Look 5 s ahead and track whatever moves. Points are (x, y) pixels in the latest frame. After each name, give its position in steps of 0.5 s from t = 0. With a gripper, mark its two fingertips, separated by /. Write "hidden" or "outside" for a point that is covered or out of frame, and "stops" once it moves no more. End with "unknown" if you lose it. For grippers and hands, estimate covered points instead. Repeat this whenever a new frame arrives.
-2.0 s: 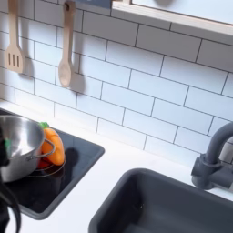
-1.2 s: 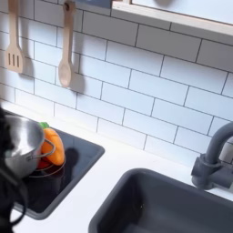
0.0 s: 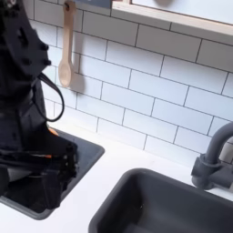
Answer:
steel pot: (11, 149) (11, 149) (11, 149) (11, 149) (11, 149) (11, 149) (11, 149) (11, 149) (11, 149) (12, 148) (16, 148)
orange toy carrot: (52, 145) (52, 145) (52, 145) (52, 145) (52, 145) (52, 145) (52, 145) (52, 145) (52, 145) (53, 144) (57, 143)
gripper: (5, 185)/(53, 191) outside/(40, 173) outside/(26, 157) outside/(16, 148) outside/(10, 146) outside outside outside outside outside outside/(2, 141)

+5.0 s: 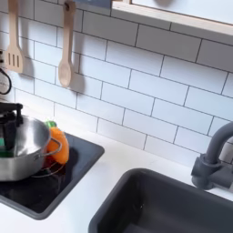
steel pot: (16, 148) (16, 148) (16, 148) (16, 148) (16, 148) (16, 148) (18, 148) (25, 155) (27, 155) (28, 152) (30, 145)
orange toy carrot: (57, 143) (57, 143) (58, 143) (58, 143) (58, 143) (58, 143) (59, 142) (68, 139) (81, 135) (93, 131) (91, 131)
green block: (5, 149) (5, 149) (5, 149) (5, 149) (5, 149) (5, 149) (7, 149) (12, 157) (13, 158) (14, 155) (16, 146)
gripper: outside/(2, 141) outside/(1, 142) outside outside outside outside outside outside outside outside outside

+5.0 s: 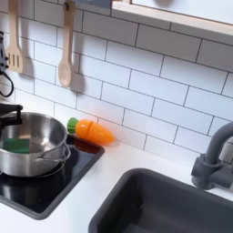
steel pot: (30, 145) (16, 136) (8, 132) (4, 128) (2, 125) stops
green block: (16, 146) (5, 138) hidden hidden hidden hidden hidden hidden hidden hidden hidden

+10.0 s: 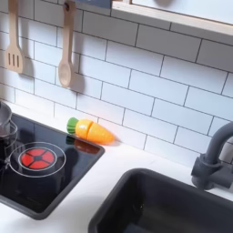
gripper: outside outside/(1, 181) outside/(14, 174) outside/(28, 163) (8, 152)/(42, 155) (20, 149)/(51, 151) (32, 146)/(61, 149) (37, 137)/(67, 139) (42, 132)/(71, 133) (43, 131)/(71, 132) (39, 140)/(68, 141)

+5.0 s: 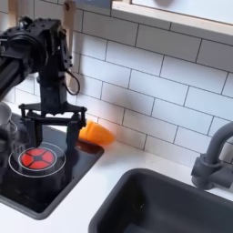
gripper: (39, 140)/(68, 141) (23, 154)/(54, 156) outside/(34, 166) outside/(8, 181) outside/(9, 180) outside/(32, 170) outside/(35, 172) (2, 186)/(39, 179) (9, 194)/(45, 180) (19, 203)/(49, 178) (35, 208)/(56, 172)

